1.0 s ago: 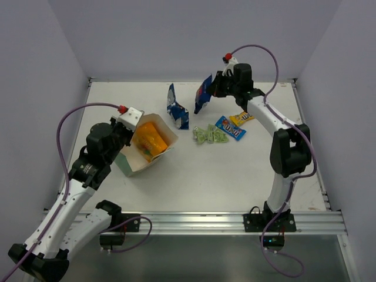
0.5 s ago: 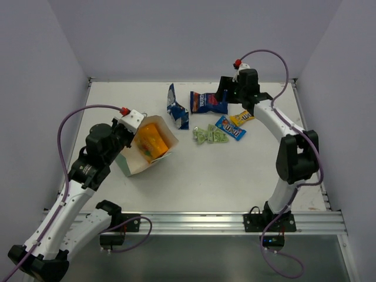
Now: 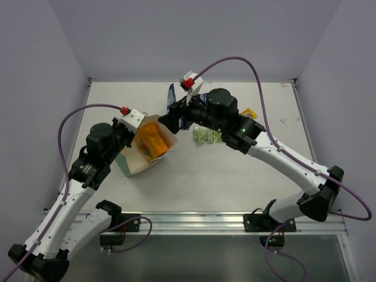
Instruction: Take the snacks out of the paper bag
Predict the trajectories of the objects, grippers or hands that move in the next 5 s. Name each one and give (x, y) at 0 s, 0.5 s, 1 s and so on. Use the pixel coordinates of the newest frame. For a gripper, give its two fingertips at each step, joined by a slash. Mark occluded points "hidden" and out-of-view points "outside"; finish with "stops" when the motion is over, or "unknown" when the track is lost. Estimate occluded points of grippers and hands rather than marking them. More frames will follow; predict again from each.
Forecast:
orange snack bag: (150, 142) (151, 144) (148, 141) (147, 140) (150, 140) (153, 128) (209, 95) (261, 99) (270, 121) (273, 120) (273, 120)
green and white paper bag: (145, 146) (144, 147) (142, 148) (141, 147) (143, 147) (144, 144) (147, 139) (147, 139) (144, 137) (140, 129) (138, 120)
robot's left gripper: (133, 123)/(133, 123) (134, 123)/(134, 123) (134, 126)/(134, 126) (135, 126)/(135, 126) (134, 124)/(134, 124) (132, 120)/(132, 120) (132, 120)/(132, 120) (132, 121)/(132, 121) (133, 122)/(133, 122) (119, 109)/(119, 109) (111, 103)/(119, 103)
robot's right gripper: (159, 118)/(173, 105) (143, 147)/(155, 134) (148, 146)/(164, 134) (152, 143)/(155, 140) (154, 143)/(154, 143) (161, 125)/(161, 125) (205, 86)/(205, 86) (273, 95)/(273, 96) (262, 106)/(280, 111) (266, 83)/(289, 88) (260, 90)/(282, 93)

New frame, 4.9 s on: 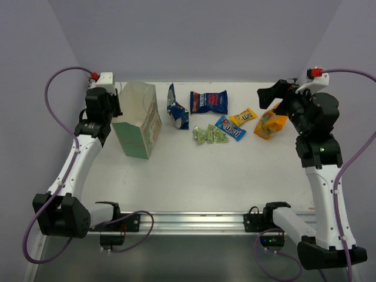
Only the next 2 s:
robot's left gripper: (113, 103)/(118, 103) (100, 98)/(120, 97) (65, 88)/(96, 87) (49, 105)/(84, 103) (53, 107)/(87, 106)
robot's right gripper: (260, 89)/(282, 93) (262, 94)/(285, 96) (289, 104)/(319, 104) (314, 124)/(349, 124) (319, 128)/(355, 129)

